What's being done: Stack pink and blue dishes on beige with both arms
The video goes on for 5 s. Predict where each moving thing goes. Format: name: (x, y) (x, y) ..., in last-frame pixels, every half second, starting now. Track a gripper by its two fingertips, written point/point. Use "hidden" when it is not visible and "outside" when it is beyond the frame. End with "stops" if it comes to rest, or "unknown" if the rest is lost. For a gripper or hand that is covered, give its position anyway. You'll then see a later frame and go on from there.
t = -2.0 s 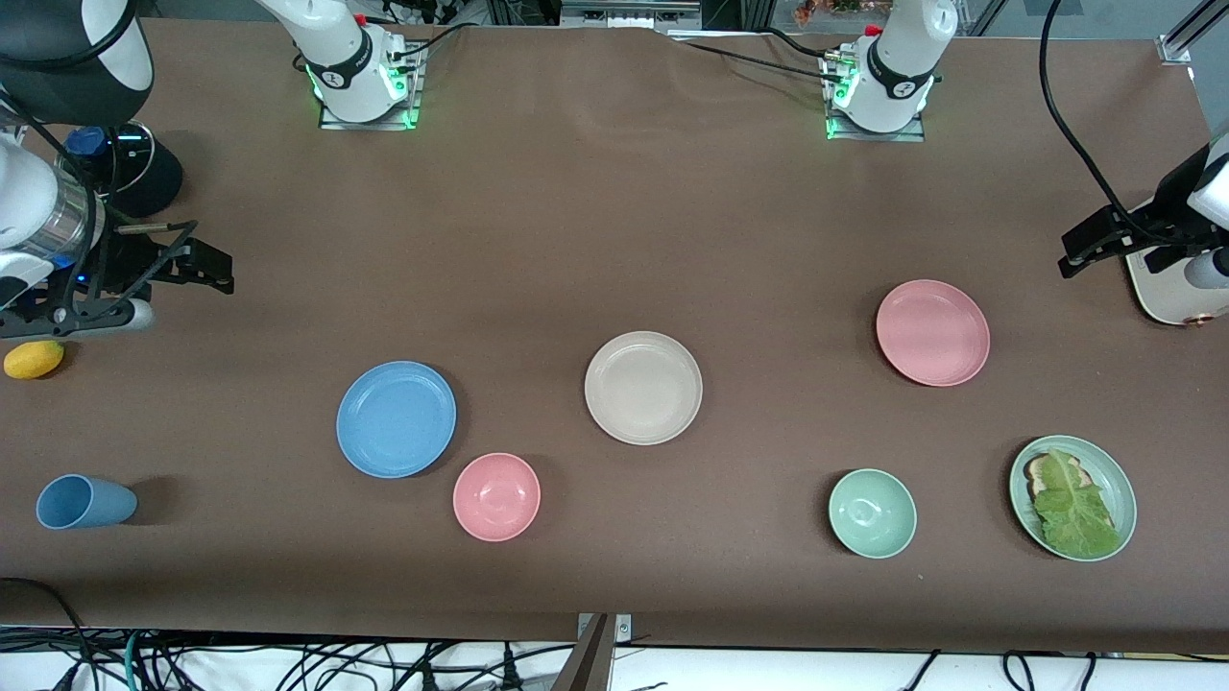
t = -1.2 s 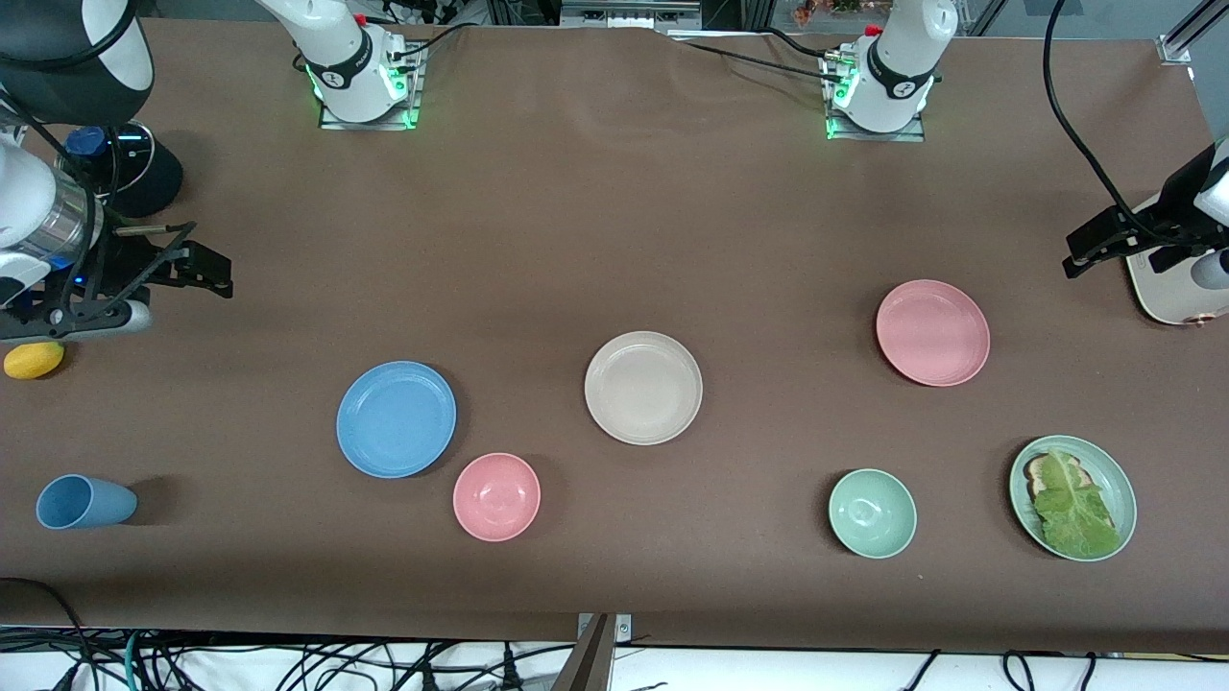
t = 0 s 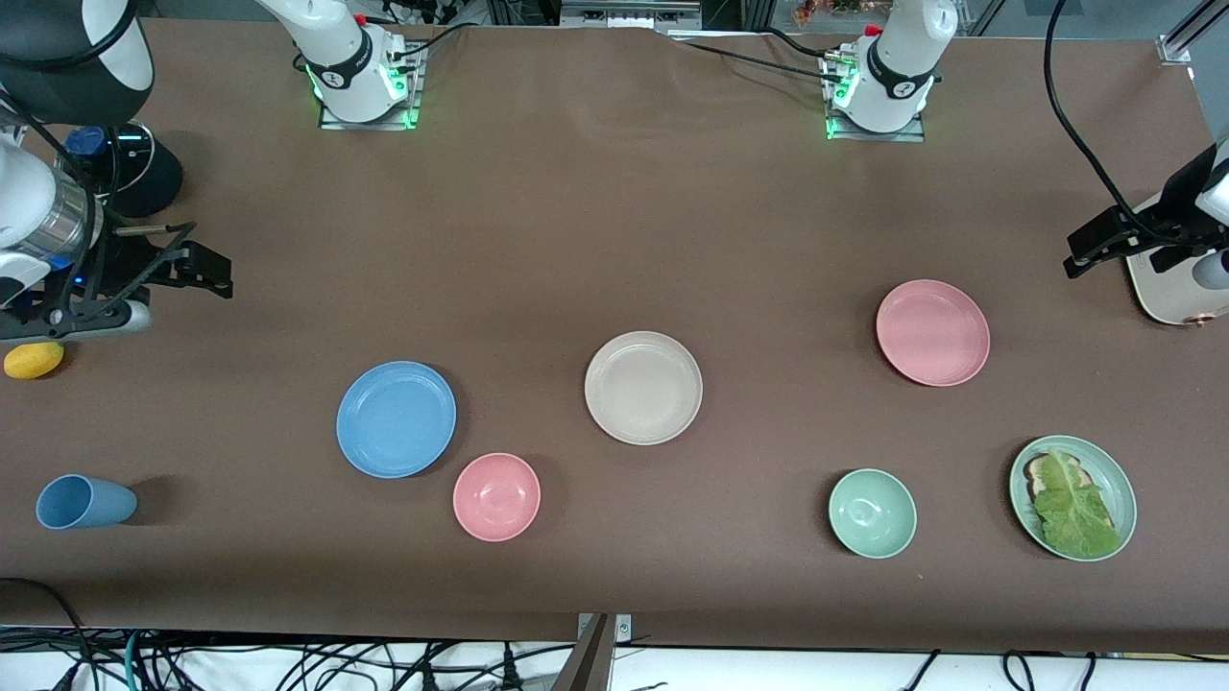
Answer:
robot's left gripper: (1071, 269)/(1151, 264) (1069, 270)/(1149, 265) (1069, 270)/(1149, 265) (1068, 270)/(1148, 265) (1068, 270)/(1148, 265) (1067, 270)/(1147, 265) (1066, 272)/(1146, 267) (1069, 282)/(1144, 274) (1046, 344)/(1108, 332) (1007, 362)/(1061, 354) (975, 347)/(1022, 339)

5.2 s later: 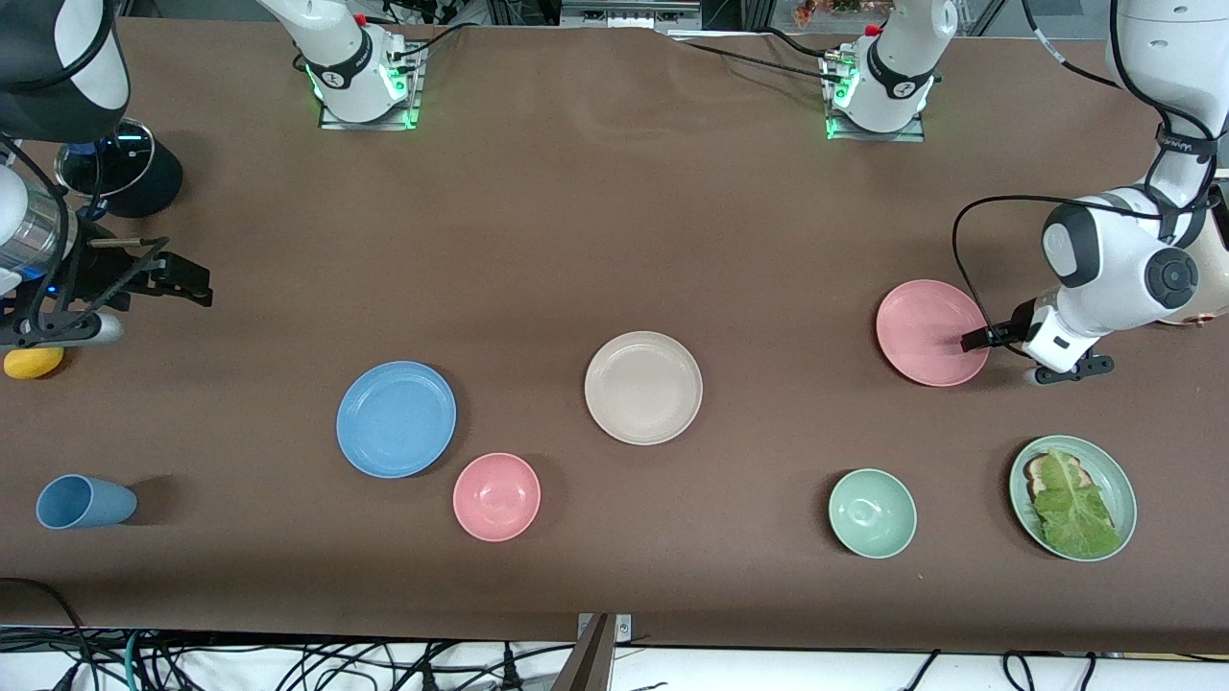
pink plate: (933, 332) (933, 332) (934, 334) (921, 343) (851, 357) (781, 372) (715, 370) (655, 370) (651, 386) stops
robot's left gripper: (965, 347)/(1011, 338) (966, 341)/(1010, 336) (974, 338)/(987, 337) (976, 339)/(983, 338) (948, 347)/(951, 347) (834, 347)/(836, 346) (738, 348)/(741, 347) (703, 351)/(706, 351) (702, 367)/(717, 364) (727, 386)/(774, 373) (817, 390)/(867, 380)
robot's right gripper: (132, 304)/(207, 299) (145, 313)/(218, 309) (142, 321)/(215, 317) (143, 321)/(216, 317) (173, 317)/(241, 312) (178, 302)/(245, 297) (181, 301)/(247, 297) (178, 305)/(244, 301) (186, 317)/(252, 312) (205, 341)/(268, 336) (243, 381)/(301, 377)

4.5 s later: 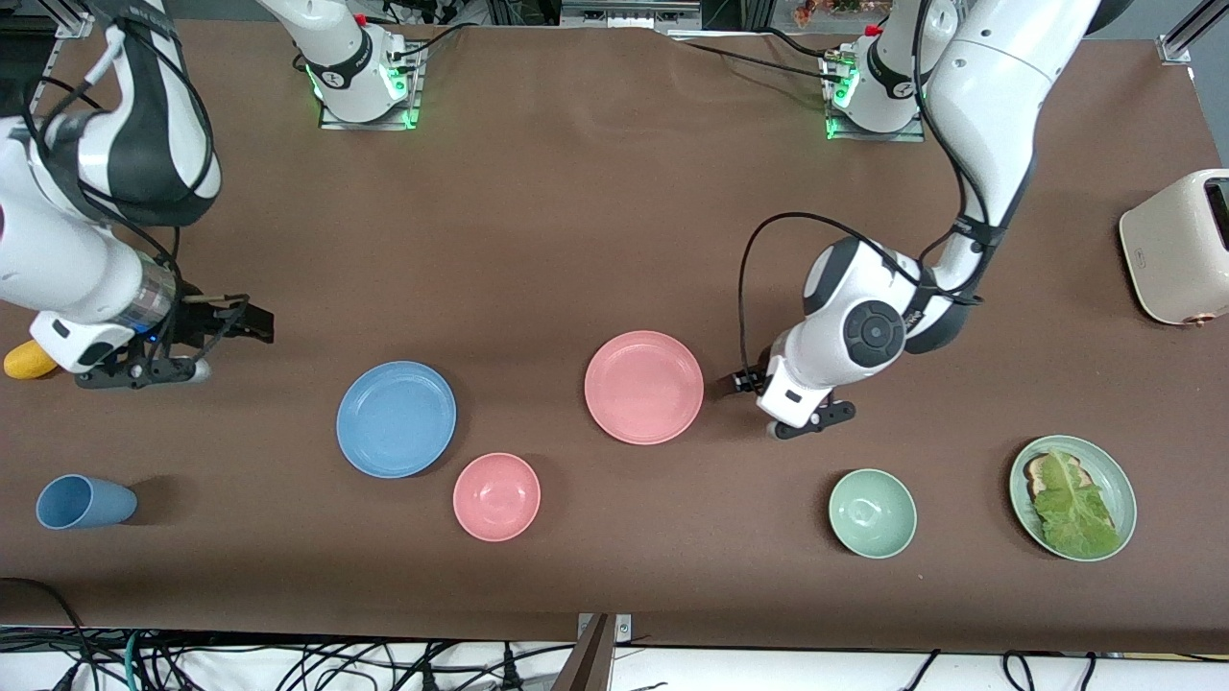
blue plate: (396, 418) (396, 418) (396, 418) (396, 418) (396, 418) (405, 413) (417, 406) (436, 398) (542, 375) (616, 370) (639, 378)
robot's left gripper: (726, 386)/(773, 373) (816, 390)/(866, 380) (903, 385)/(954, 380) (981, 366)/(1039, 364) (1033, 309)/(1105, 307) (1049, 261)/(1127, 260) stops
robot's right gripper: (204, 341)/(268, 336) (243, 381)/(300, 376) (274, 404)/(328, 399) (310, 411)/(357, 405) (333, 413)/(359, 409) (344, 414)/(349, 414) (334, 414)/(337, 414) (364, 405)/(367, 404) (475, 371)/(478, 371) (563, 355)/(566, 355) (580, 365)/(582, 365)

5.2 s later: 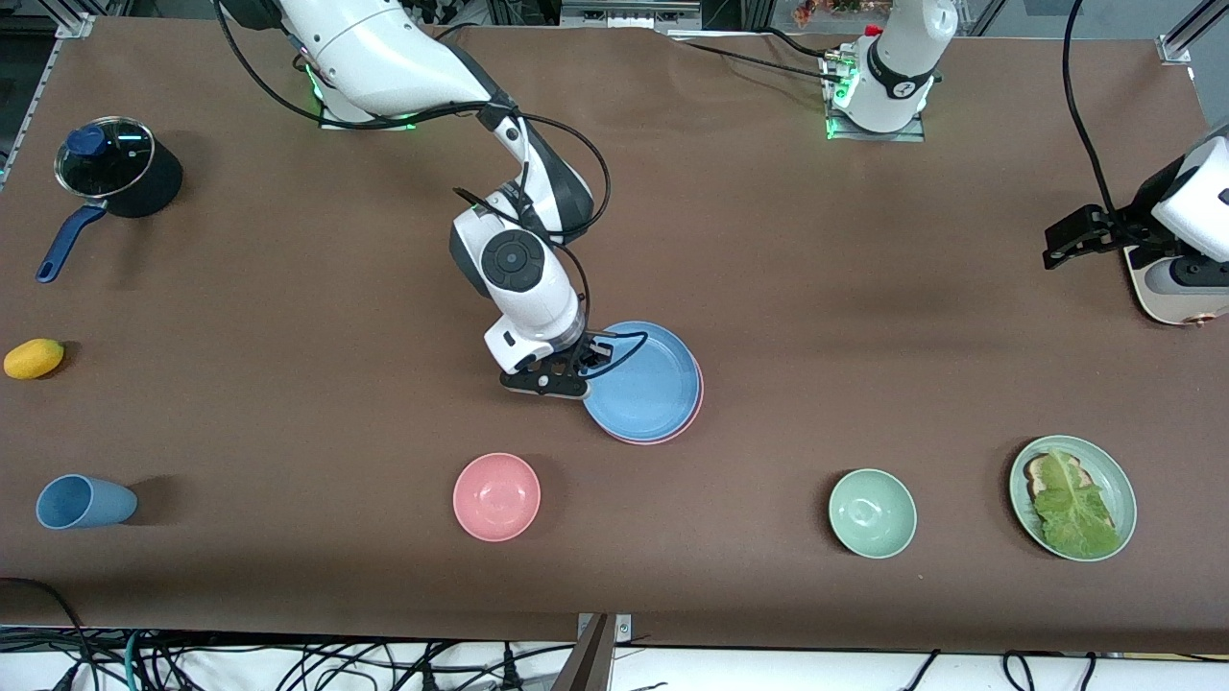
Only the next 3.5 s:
robot's right gripper: (580, 366)/(583, 367) (581, 370)/(584, 370) (566, 370)/(600, 376) (480, 371)/(538, 380) (340, 344)/(409, 349) (233, 299)/(305, 298) (140, 258)/(214, 255) (121, 245)/(195, 244)

